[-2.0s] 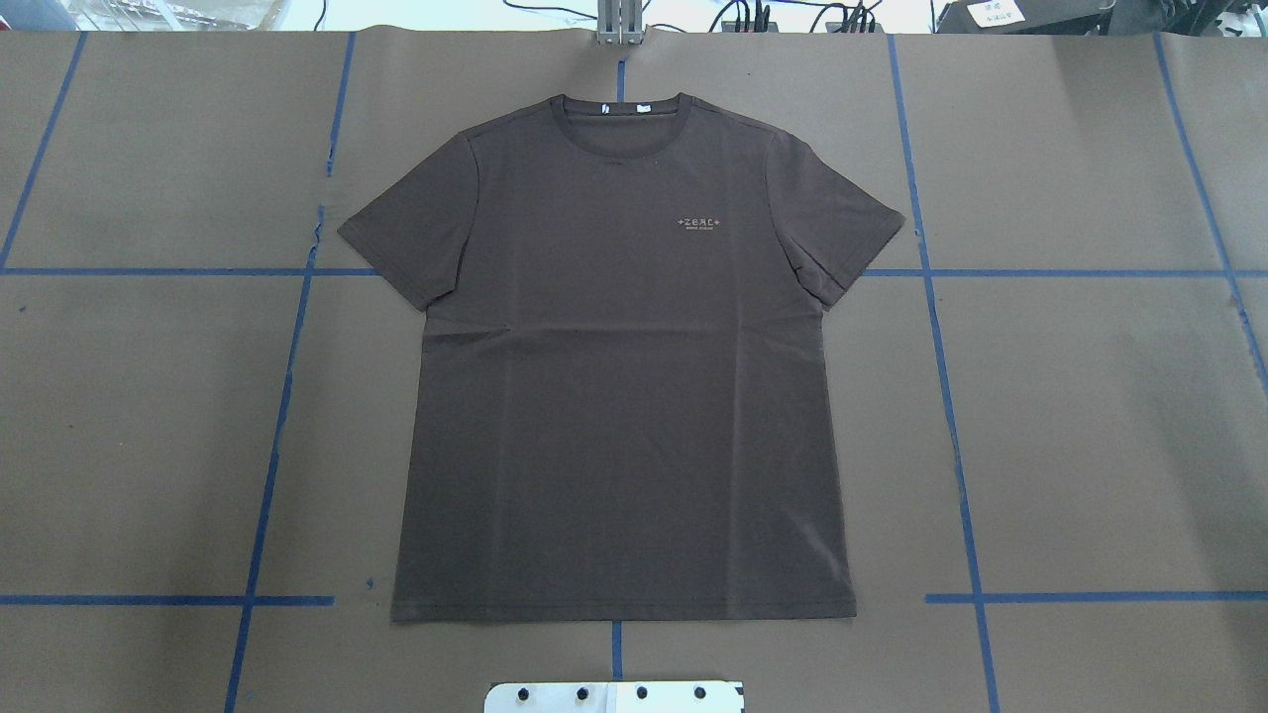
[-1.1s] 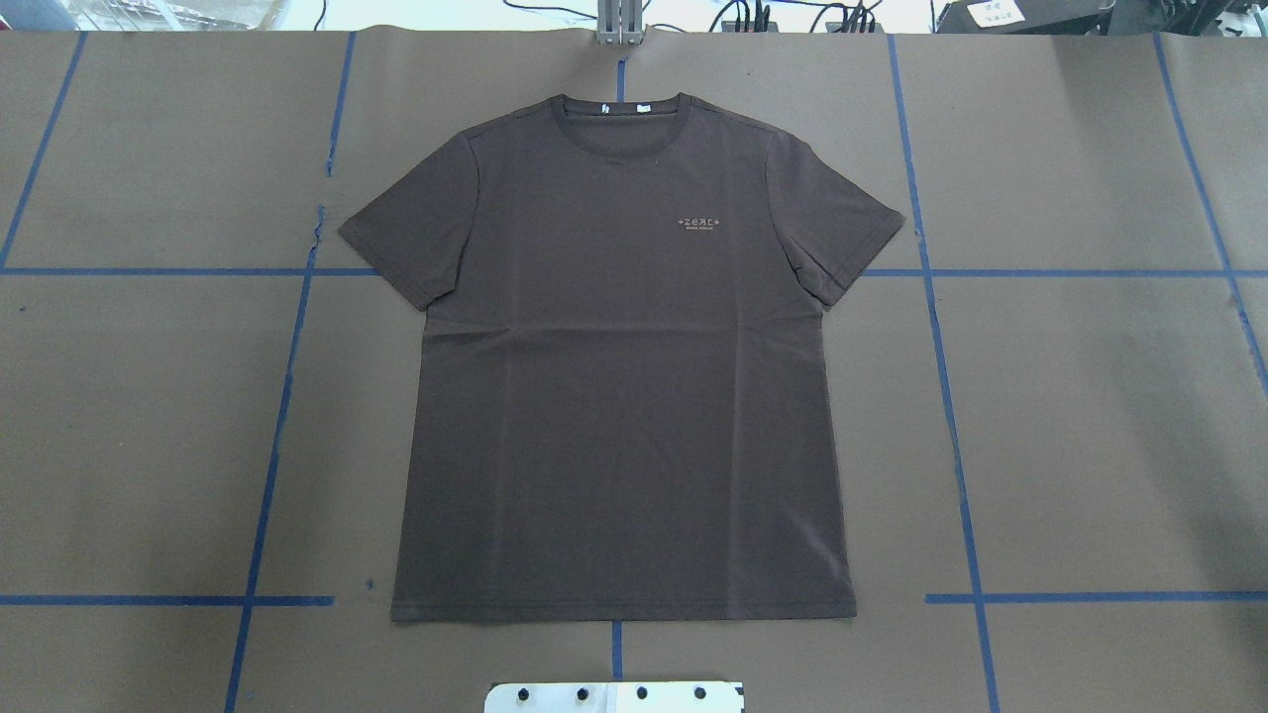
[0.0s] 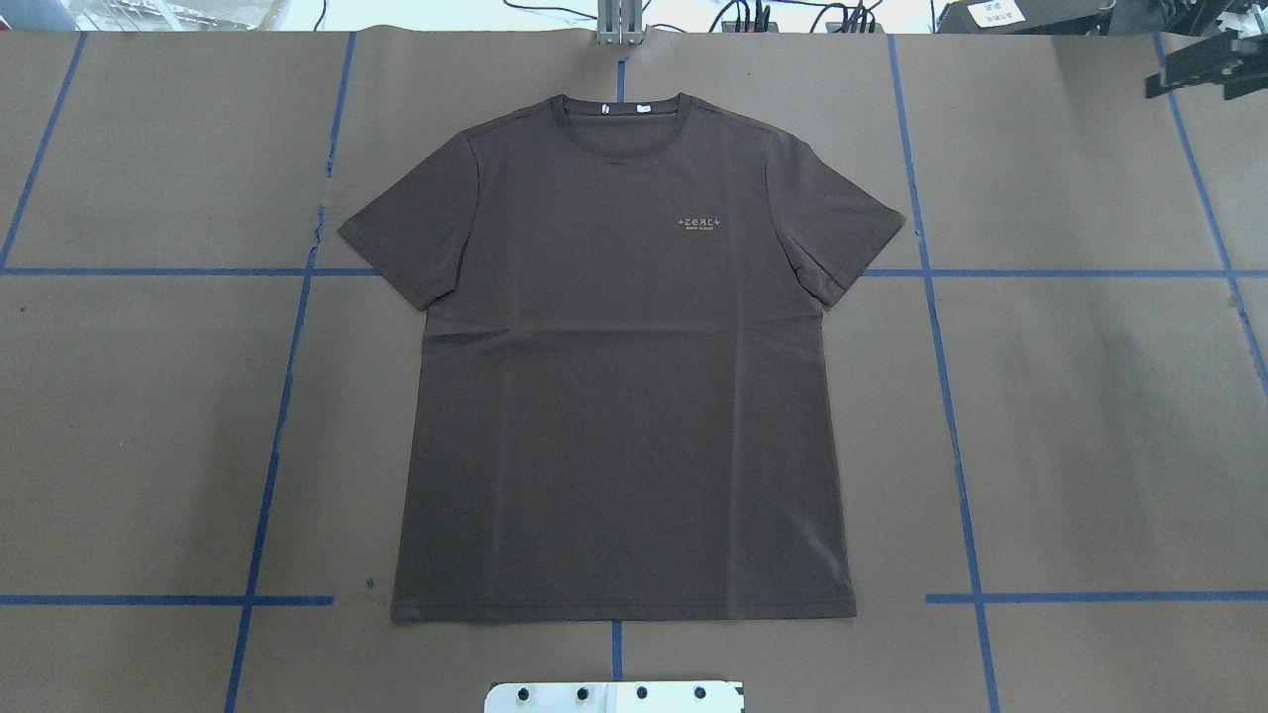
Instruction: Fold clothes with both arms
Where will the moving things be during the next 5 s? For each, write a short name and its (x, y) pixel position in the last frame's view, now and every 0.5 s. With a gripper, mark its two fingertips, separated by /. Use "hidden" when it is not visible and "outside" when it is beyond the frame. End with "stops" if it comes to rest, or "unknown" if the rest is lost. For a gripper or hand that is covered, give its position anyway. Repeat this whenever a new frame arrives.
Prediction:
robot's right gripper: (1146, 90)/(1219, 91) (915, 108)/(977, 121) (873, 158)/(923, 167) (867, 184)/(914, 190) (869, 198)/(913, 204) (870, 204)/(914, 210) (871, 211)/(915, 216) (879, 212)/(892, 214) (848, 190)/(849, 191) (765, 180)/(766, 180) (730, 193)/(740, 196)

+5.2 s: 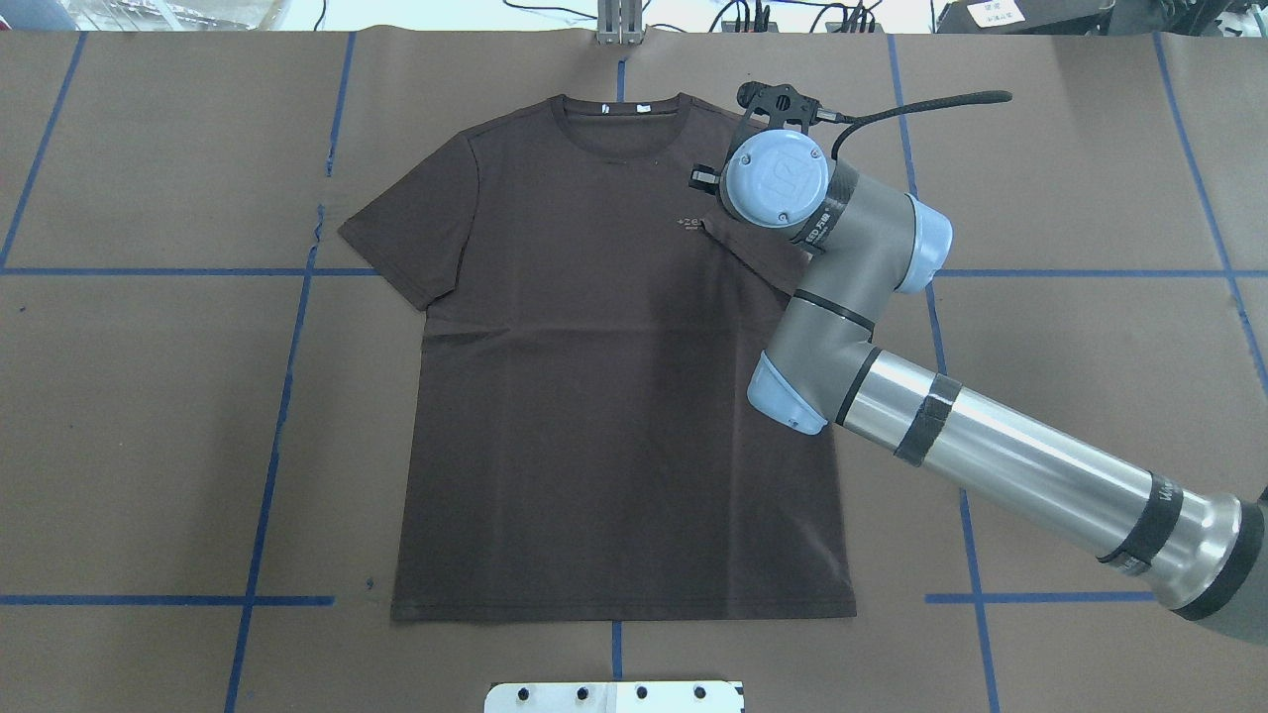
robot's left gripper: outside outside (46, 99)/(102, 135) (216, 136)/(280, 149) (274, 167)/(325, 171) (306, 198)/(345, 202) (328, 220)/(363, 222) (340, 224)/(363, 226) (364, 216)/(366, 216) (444, 223)/(445, 223) (497, 240)/(498, 240)
robot's right gripper: (715, 181)/(743, 188) (769, 110)/(844, 120) (991, 79)/(1068, 80) (1163, 132)/(1239, 125) (1182, 142)/(1259, 135) stops

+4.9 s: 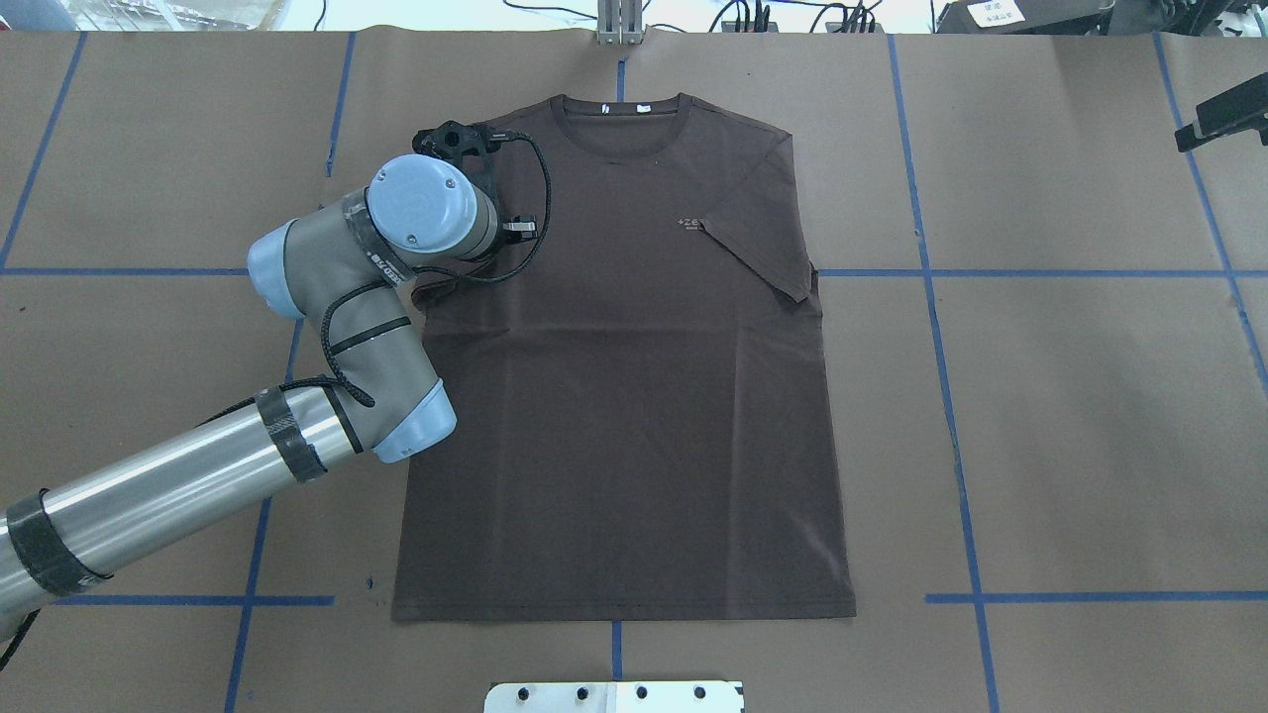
robot's left gripper: (494, 239)/(496, 239) (501, 235)/(502, 235) (488, 223)/(512, 222) (454, 237)/(525, 244) (416, 280)/(489, 290) (396, 413)/(470, 416) (393, 528)/(439, 524) (385, 589)/(424, 586) (386, 610)/(420, 606) (390, 613)/(419, 609) (405, 614)/(406, 613)
robot's right gripper: (1182, 141)/(1259, 135) (1181, 140)/(1258, 133) (1178, 139)/(1255, 133) (1106, 163)/(1184, 167) (931, 284)/(1013, 298) (835, 446)/(915, 466) (853, 512)/(931, 528) stops

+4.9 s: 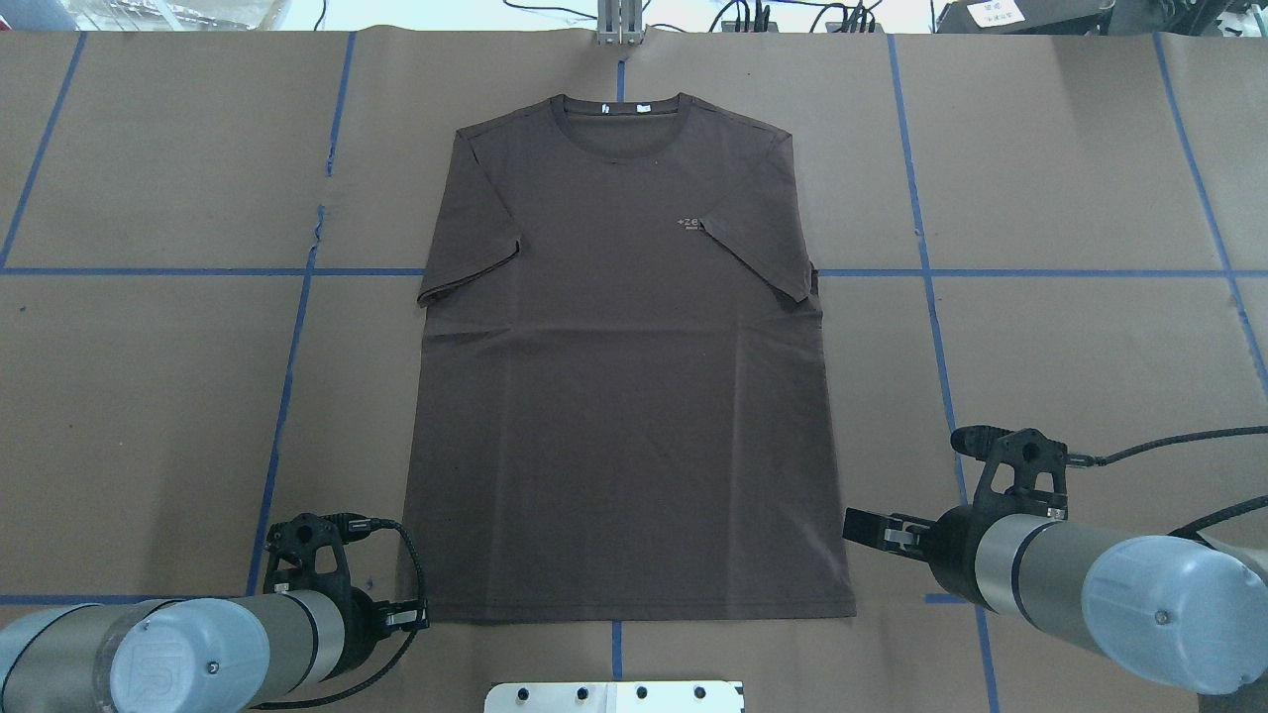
dark brown t-shirt: (622, 372) (622, 372) (622, 372) (622, 372) (622, 372) (622, 372) (622, 372) (629, 391) (658, 461) (659, 420) (662, 368)
robot's left gripper: (402, 614)/(409, 613) (410, 614)/(411, 613) (425, 612)/(427, 612) (431, 604)/(433, 604) (430, 596)/(432, 596) (429, 594)/(431, 594) (429, 594)/(431, 593) (434, 594)/(436, 594) (421, 660)/(422, 660) (413, 539)/(415, 538) (426, 347)/(428, 347)
robot's right gripper: (853, 521)/(932, 536) (837, 538)/(909, 556) (841, 565)/(902, 583) (818, 591)/(871, 605) (810, 592)/(859, 604) (819, 591)/(863, 601) (839, 595)/(843, 596) (852, 598)/(855, 599) (906, 660)/(909, 661) (900, 563)/(903, 564) (910, 326)/(913, 327)

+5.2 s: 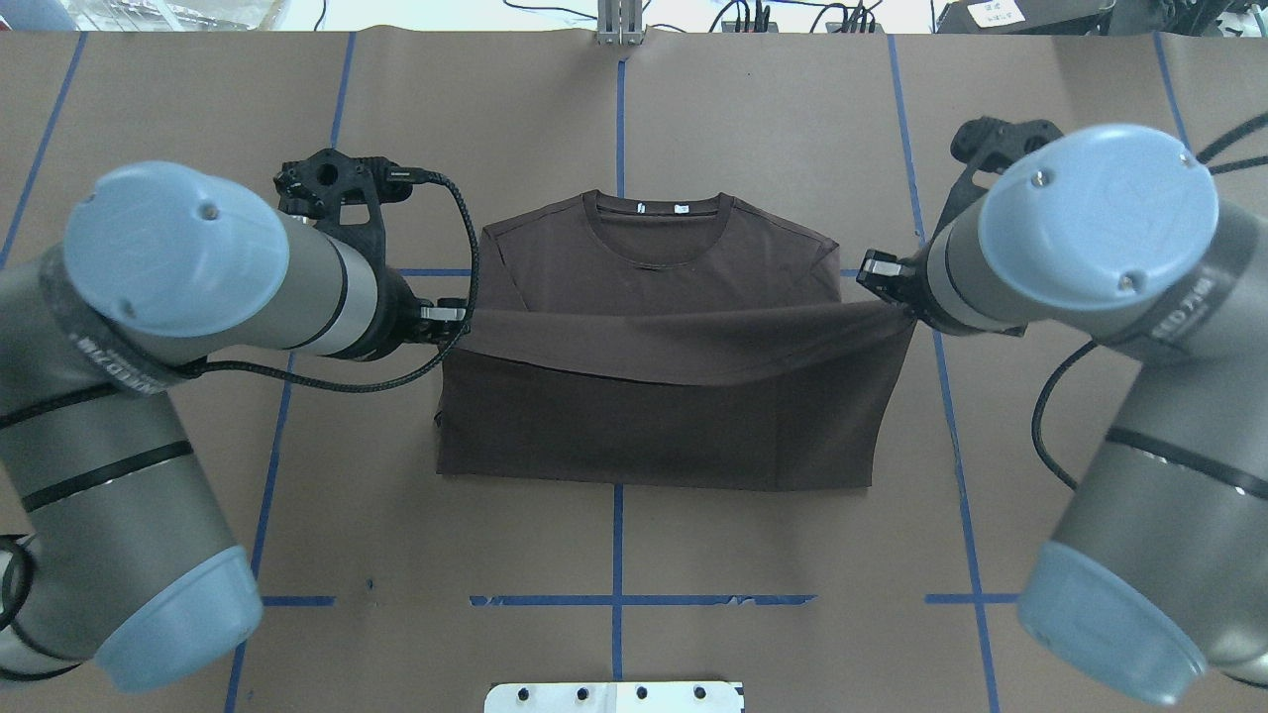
dark brown t-shirt: (664, 349) (657, 335) (656, 333) (656, 333) (656, 333) (656, 333) (656, 333) (656, 333) (656, 333) (654, 331) (640, 320)
robot's left gripper: (438, 311)/(439, 310) (442, 239)/(443, 239) (464, 210)/(466, 210) (476, 211)/(477, 211) (440, 218)/(477, 223) (398, 271)/(463, 279) (431, 375)/(454, 375) (434, 412)/(457, 412) (440, 426)/(460, 426) (450, 430)/(450, 430) (413, 361)/(414, 361)
robot's right gripper: (910, 273)/(912, 274) (868, 233)/(870, 234) (852, 235)/(854, 236) (854, 238)/(856, 238) (841, 223)/(872, 230) (822, 206)/(894, 217) stops

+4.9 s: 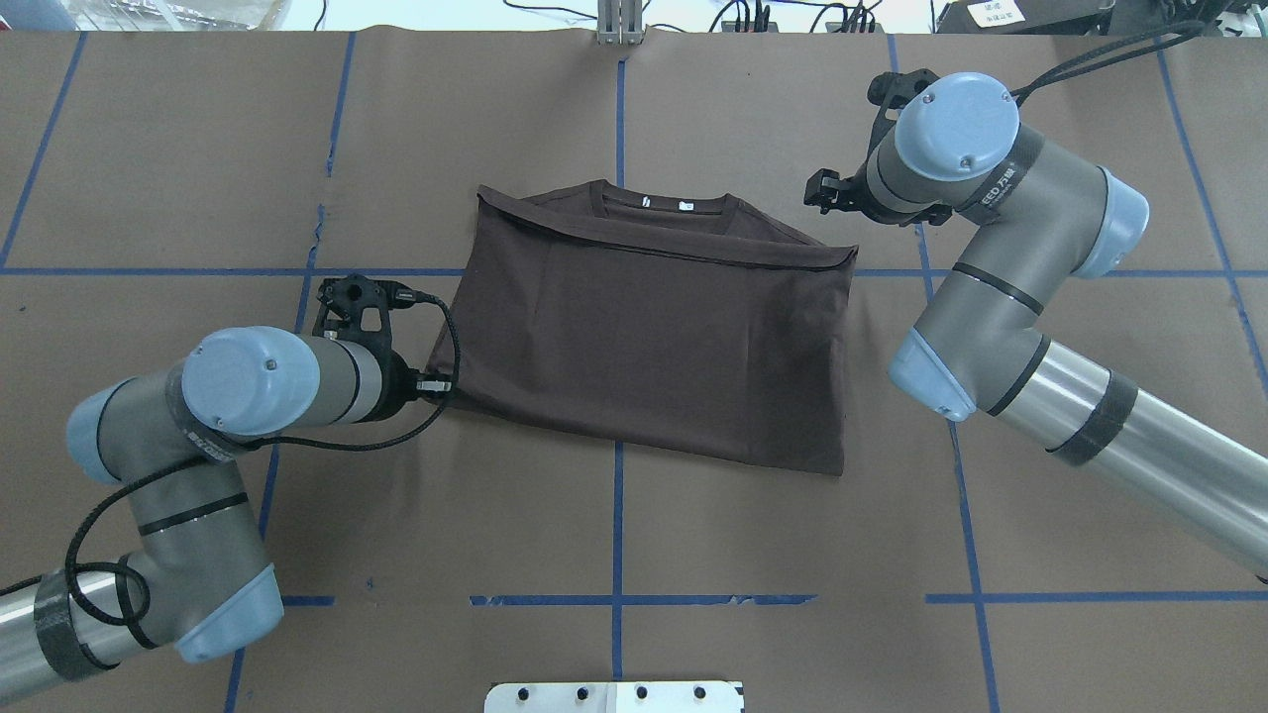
dark brown t-shirt: (648, 325) (602, 295) (556, 265) (549, 259) (549, 259) (549, 259) (549, 259) (549, 259) (549, 259) (556, 267) (573, 289)
robot's left gripper: (427, 383)/(428, 383) (350, 235)/(351, 235) (381, 140)/(381, 140) (359, 120)/(387, 128) (344, 128)/(408, 147) (352, 135)/(415, 153) (353, 137)/(416, 155) (355, 140)/(418, 158) (355, 141)/(419, 159) (359, 144)/(422, 161) (366, 149)/(429, 165)
robot's right gripper: (827, 208)/(899, 219) (827, 208)/(899, 220) (819, 204)/(892, 216) (794, 206)/(863, 222) (714, 203)/(763, 222) (677, 243)/(707, 254) (682, 267)/(708, 274) (689, 281)/(714, 288) (700, 291)/(703, 292) (703, 294)/(704, 294) (713, 359)/(715, 359)

